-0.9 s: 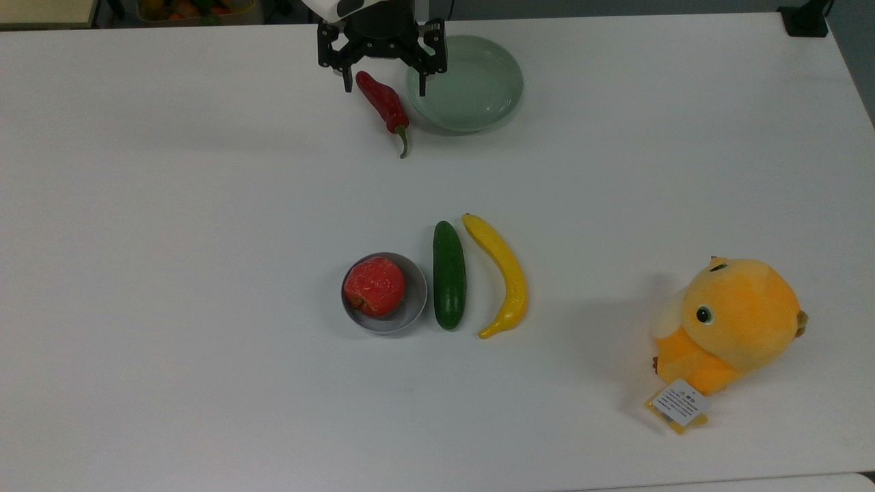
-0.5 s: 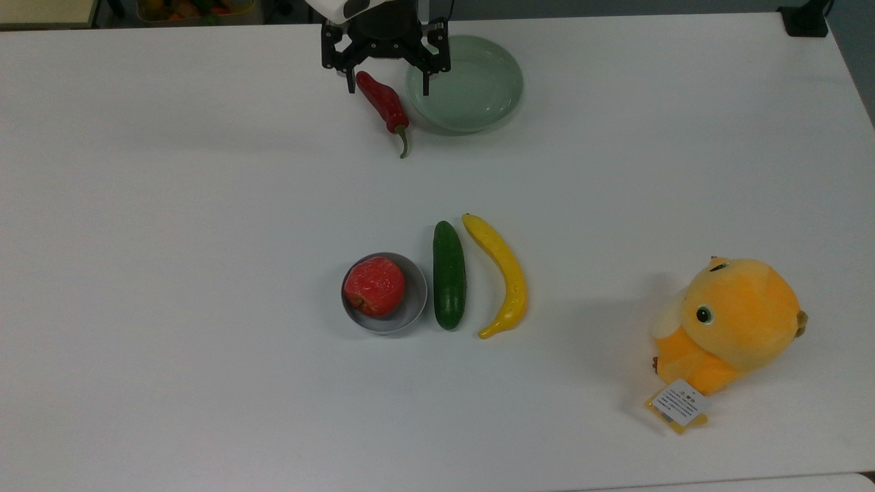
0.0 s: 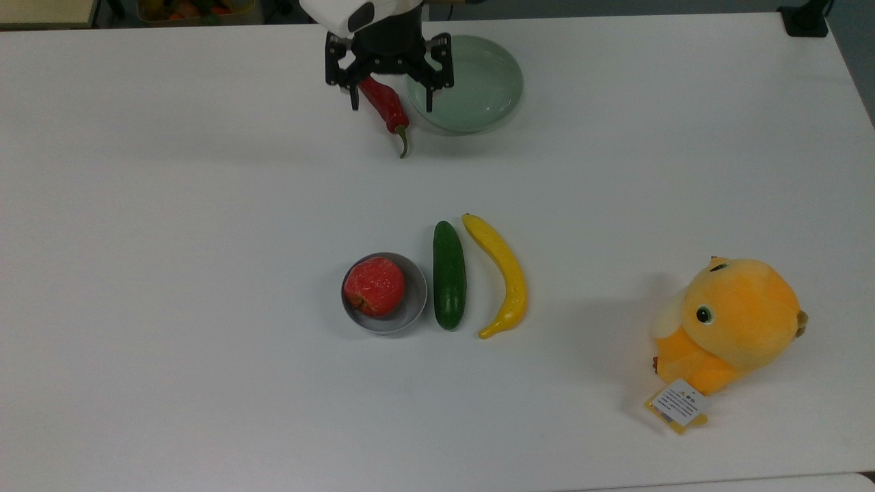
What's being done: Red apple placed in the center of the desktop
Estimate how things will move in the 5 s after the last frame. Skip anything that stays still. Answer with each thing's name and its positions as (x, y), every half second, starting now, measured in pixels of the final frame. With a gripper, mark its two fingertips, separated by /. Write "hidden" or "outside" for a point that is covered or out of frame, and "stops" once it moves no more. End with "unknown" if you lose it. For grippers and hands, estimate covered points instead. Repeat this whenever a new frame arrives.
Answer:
red apple: (375, 287) (375, 287) (375, 287) (375, 287) (375, 287) (375, 287) (375, 287) (377, 289) (366, 273) (358, 220) (353, 177)
gripper: (359, 106)/(425, 108) (342, 181)/(410, 184) (327, 240)/(395, 245) (328, 270)/(393, 275) (338, 274)/(402, 278) (339, 277)/(402, 280) (345, 283)/(406, 286) (353, 287)/(404, 289) (337, 275)/(391, 279) (330, 216)/(386, 220) (326, 173)/(379, 177)

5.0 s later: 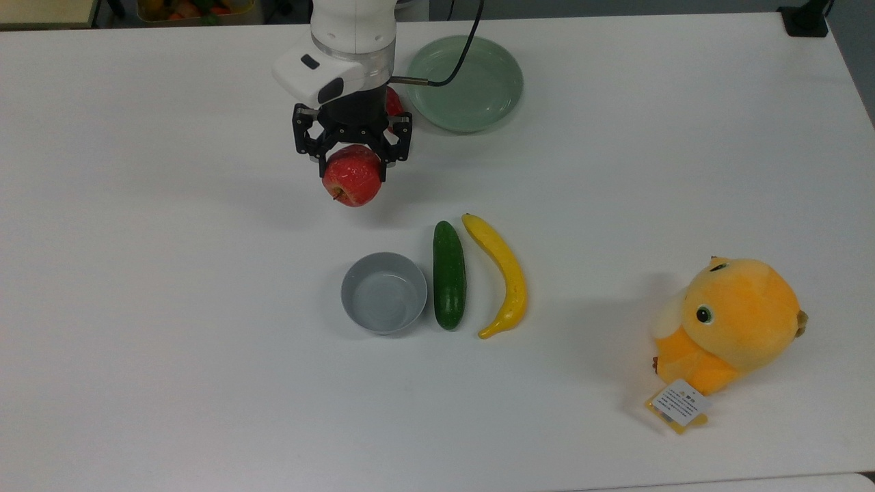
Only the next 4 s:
red apple: (353, 176) (342, 182) (345, 190) stops
gripper: (326, 172)/(379, 176) (317, 178)/(367, 181) (321, 191)/(369, 193) (316, 190)/(375, 192) (315, 190)/(374, 192) (304, 188)/(366, 191) (299, 140)/(366, 146) (315, 106)/(382, 114) (319, 106)/(385, 114)

